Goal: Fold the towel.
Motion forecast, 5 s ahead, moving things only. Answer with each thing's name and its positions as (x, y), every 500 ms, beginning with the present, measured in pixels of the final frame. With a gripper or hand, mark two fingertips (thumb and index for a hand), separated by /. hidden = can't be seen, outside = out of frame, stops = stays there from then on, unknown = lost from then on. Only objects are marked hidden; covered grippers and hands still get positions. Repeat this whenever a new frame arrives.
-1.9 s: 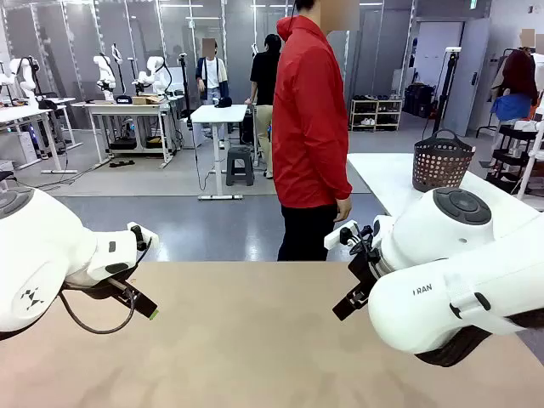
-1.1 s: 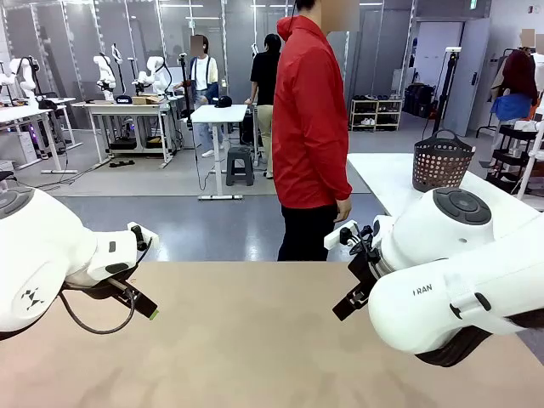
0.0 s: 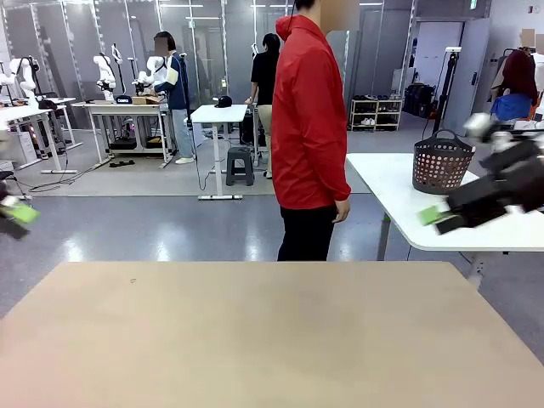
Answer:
black perforated basket: (443, 165) (443, 165) (443, 165) (443, 165) (439, 165) (417, 168) (396, 170) (338, 181) (327, 202) (351, 235) (395, 257)
pink towel: (440, 172) (440, 172) (440, 172) (440, 172) (436, 172) (417, 174) (397, 176) (339, 186) (326, 205) (349, 239) (393, 263)
hand on the left: (346, 218)/(335, 222) (346, 219)/(335, 224) (347, 224)/(336, 229) (355, 220)/(344, 226) (372, 185)/(367, 195) (367, 176)/(367, 187) (362, 167)/(366, 178) (305, 159)/(309, 182) (290, 166)/(292, 192) (316, 188)/(309, 215) (351, 209)/(345, 239)
hand on the right: outside outside outside outside (374, 147)/(380, 154) (375, 149)/(382, 153) (376, 150)/(383, 152) (338, 155)/(348, 159) (344, 171)/(352, 176) (376, 196)/(385, 202) (414, 208)/(412, 217)
robot's left gripper: (33, 223)/(29, 237) outside outside outside stops
robot's right gripper: (434, 233)/(420, 222) outside outside outside stops

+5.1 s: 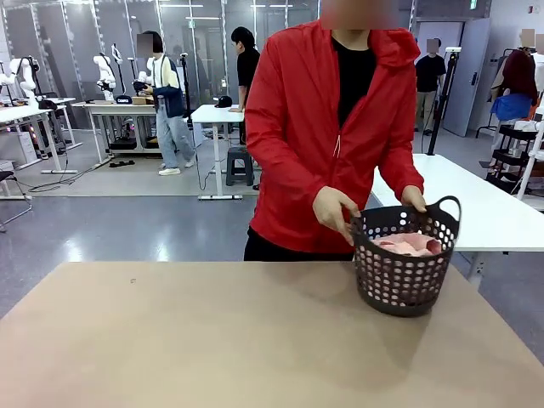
pink towel: (403, 268) (403, 269) (387, 237) (348, 153) (315, 179) (283, 232) (252, 286) (253, 276) (253, 266) (252, 251) (246, 240)
hand on the left: (358, 213)/(353, 243) (392, 234)/(386, 252) (380, 212)/(374, 224) (299, 125)/(294, 141) (282, 142)/(276, 157) (280, 184)/(274, 197) (279, 226)/(272, 238) (270, 211)/(265, 225) (260, 190)/(258, 204) (231, 161)/(233, 168) (163, 184)/(165, 194)
hand on the right: (422, 210)/(416, 219) (422, 210)/(415, 219) (422, 210)/(415, 219) (422, 210)/(415, 219) (392, 212)/(388, 222) (355, 215)/(355, 226) (317, 218)/(322, 229) (307, 203)/(307, 215) (296, 194)/(292, 208) (295, 203)/(287, 214) (321, 175)/(310, 183)

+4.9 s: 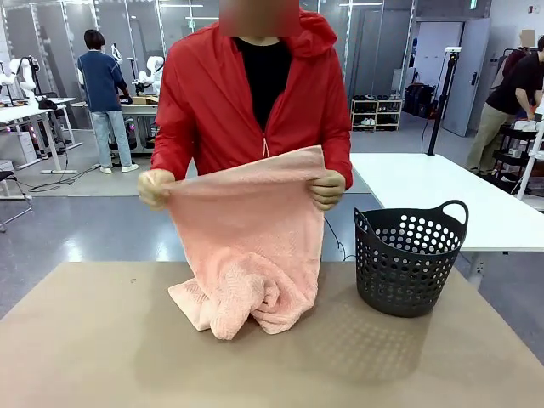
pink towel: (246, 240) (244, 243) (241, 247) (238, 250) (243, 253) stops
hand on the left: (166, 184)/(167, 194) (151, 184)/(157, 193) (136, 184)/(146, 192) (122, 184)/(136, 191) (133, 187)/(146, 196) (133, 186)/(145, 195) (133, 184)/(145, 192) (133, 183)/(144, 192) stops
hand on the right: (320, 174)/(309, 182) (326, 177)/(314, 186) (331, 179)/(320, 190) (336, 182)/(326, 195) (351, 192)/(343, 203) (354, 193)/(347, 204) (354, 191)/(349, 202) (354, 190)/(349, 201) (354, 190)/(349, 201) (355, 189)/(351, 200) (357, 186)/(353, 196)
robot's left gripper: outside outside outside outside outside outside outside/(2, 126) outside/(5, 132) (15, 164)/(37, 126) (94, 163)/(111, 126) (124, 183)/(141, 148)
robot's right gripper: outside outside outside outside outside outside (480, 157)/(478, 181) (475, 159)/(474, 185) (424, 142)/(436, 182) (367, 122)/(383, 162) (341, 134)/(357, 172)

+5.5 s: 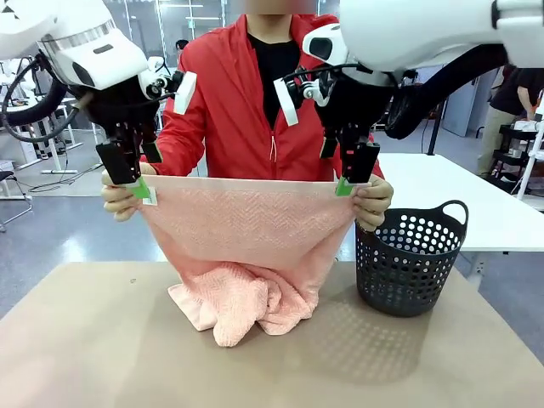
pink towel: (244, 251) (245, 249) (246, 247) (246, 246) (246, 246) (246, 246) (248, 244) (250, 240) (252, 242) (255, 237) (263, 224)
hand on the left: (130, 182)/(138, 191) (130, 178)/(138, 189) (130, 175)/(138, 187) (130, 173)/(139, 186) (144, 195)/(152, 210) (182, 246)/(187, 262) (217, 251)/(223, 267) (236, 190)/(243, 203) (266, 159)/(262, 171) (290, 122)/(285, 135) (310, 122)/(309, 134)
hand on the right: (359, 183)/(354, 193) (360, 177)/(356, 188) (358, 173)/(357, 183) (358, 172)/(358, 181) (353, 194)/(351, 209) (330, 245)/(324, 263) (313, 251)/(303, 267) (301, 195)/(289, 207) (304, 170)/(296, 180) (312, 152)/(305, 164) (327, 129)/(323, 145)
robot's left gripper: (145, 196)/(159, 164) (156, 210)/(168, 182) (160, 211)/(168, 193) (164, 206)/(165, 203) stops
robot's right gripper: (326, 160)/(339, 194) (326, 181)/(335, 211) (323, 198)/(327, 212) (325, 202)/(325, 205) stops

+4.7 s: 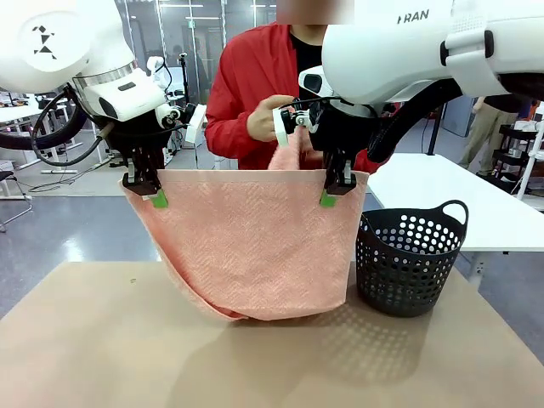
pink towel: (256, 231) (262, 221) (260, 211) (258, 202) (258, 199) (253, 168) (252, 205) (246, 241) (243, 248) stops
hand on the left: (296, 100)/(293, 115) (294, 120)/(294, 133) (255, 117)/(257, 128) (215, 113)/(221, 124) (189, 110)/(194, 122) (192, 31)/(200, 42) (178, 102)/(185, 113) (149, 149)/(156, 161) (127, 173)/(130, 197) (130, 170)/(140, 186) (132, 169)/(142, 184)
hand on the right: (313, 143)/(307, 156) (328, 120)/(323, 135) (329, 96)/(323, 110) (330, 72)/(322, 85) (333, 66)/(326, 80) (342, 42)/(337, 54) (342, 106)/(337, 119) (340, 157)/(336, 171) (355, 174)/(353, 192) (355, 170)/(348, 180) (356, 171)/(349, 181)

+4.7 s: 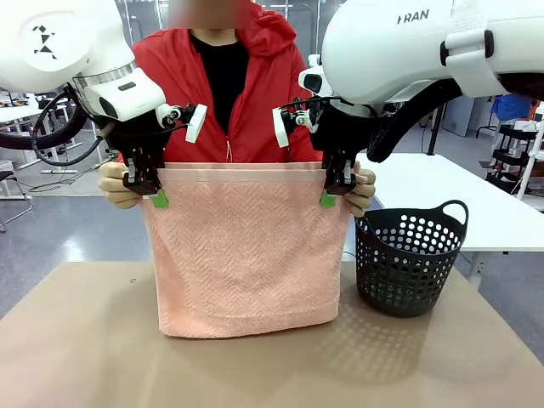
pink towel: (245, 248) (246, 248) (246, 252) (244, 246) (242, 241) (241, 238) (241, 236) (241, 234) (241, 234) (242, 226) (242, 216)
hand on the left: (131, 169)/(142, 185) (133, 168)/(143, 184) (138, 172)/(144, 185) (133, 165)/(141, 177) (129, 158)/(137, 169) (128, 154)/(136, 166) (127, 152)/(135, 164) (126, 150)/(134, 162) (147, 201)/(161, 217) (173, 253)/(187, 269) (179, 246)/(189, 263)
hand on the right: (355, 170)/(348, 180) (357, 171)/(349, 181) (356, 174)/(346, 188) (356, 167)/(347, 180) (356, 160)/(349, 172) (355, 157)/(348, 169) (353, 154)/(347, 166) (351, 151)/(347, 163) (334, 207)/(324, 224) (323, 254)/(309, 271) (329, 243)/(317, 258)
robot's left gripper: (164, 205)/(164, 204) (158, 213)/(167, 193) (156, 195)/(165, 171) (145, 171)/(154, 131) (153, 177)/(162, 138) (169, 181)/(178, 149) (165, 189)/(171, 170) (168, 183)/(169, 179) stops
robot's right gripper: (324, 203)/(325, 204) (323, 197)/(326, 209) (325, 176)/(328, 193) (329, 127)/(334, 168) (322, 138)/(327, 177) (314, 146)/(319, 180) (316, 165)/(320, 187) (317, 175)/(318, 181) stops

